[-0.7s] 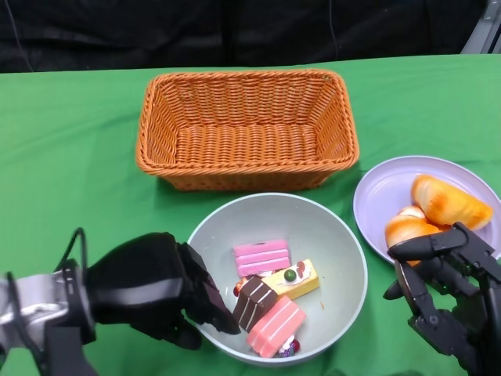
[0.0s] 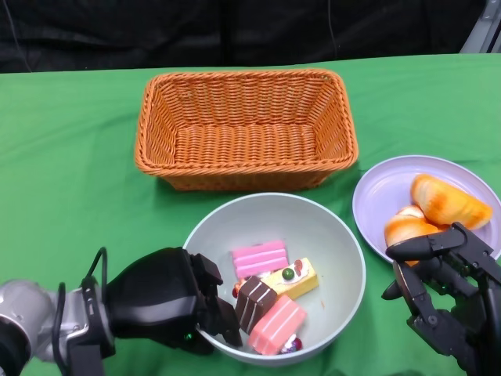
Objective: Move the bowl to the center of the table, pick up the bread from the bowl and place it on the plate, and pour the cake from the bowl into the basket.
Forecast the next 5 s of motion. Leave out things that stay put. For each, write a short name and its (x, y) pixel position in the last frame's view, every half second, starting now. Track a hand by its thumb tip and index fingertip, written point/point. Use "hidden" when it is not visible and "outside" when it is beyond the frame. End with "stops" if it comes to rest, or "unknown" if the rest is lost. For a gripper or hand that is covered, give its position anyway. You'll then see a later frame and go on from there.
pale gray-green bowl: (274, 280) (266, 241) (276, 169) (300, 100) (333, 28) (316, 19) (302, 19) (288, 21) (281, 23) (276, 10) (268, 2)
brown chocolate cake: (254, 302) (252, 258) hidden hidden hidden hidden (228, 139) hidden hidden (195, 138) (195, 138)
salmon striped cake: (277, 327) (272, 270) hidden hidden hidden hidden (237, 118) (225, 124) (218, 128) stops
pink layered cake: (260, 260) (257, 231) hidden hidden hidden hidden (267, 103) (258, 120) (253, 132) stops
yellow cake with green topping: (290, 280) (294, 238) hidden hidden hidden hidden (301, 123) stops
left robot hand: (218, 342)/(240, 345) (215, 318)/(229, 291) (232, 242)/(233, 195) (259, 171)/(252, 113) (308, 80)/(281, 28) (303, 46)/(266, 15) (276, 15)/(244, 13) (256, 2)/(228, 16) (245, 2)/(219, 20) (246, 1)/(211, 7) (250, 16)/(207, 0)
right robot hand: (382, 297)/(387, 252) (379, 300)/(383, 255) (373, 303)/(377, 259) (371, 307)/(373, 261) (363, 316)/(363, 270) (360, 319)/(360, 272) (361, 321)/(361, 275) stops

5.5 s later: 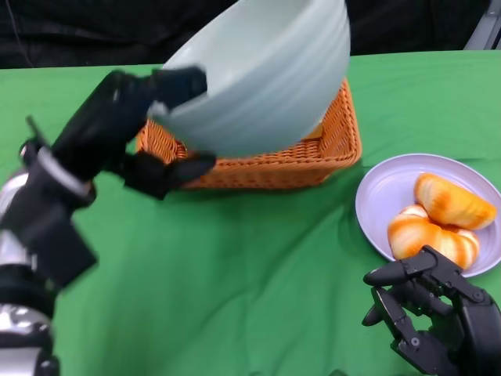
pale gray-green bowl: (254, 70) (224, 150) (221, 220) (218, 271) (215, 250) (210, 239) (203, 244) (196, 248) stops
left robot hand: (214, 160)/(210, 100) (180, 250)/(186, 223) (171, 296)/(178, 285) (165, 331)/(176, 330) (169, 322)/(196, 310) (165, 313)/(201, 301) (153, 302)/(180, 311) (140, 290)/(159, 320) (144, 282)/(159, 329) (139, 285)/(154, 330) (136, 292)/(150, 330)
right robot hand: (362, 324)/(364, 279) (363, 318)/(369, 274) (367, 326)/(373, 281) (373, 337)/(378, 296) (386, 359)/(386, 345) (396, 371)/(397, 374) (403, 369)/(415, 374) (410, 368)/(432, 374) (425, 366)/(451, 374) (418, 372)/(442, 374) (413, 374)/(432, 374)

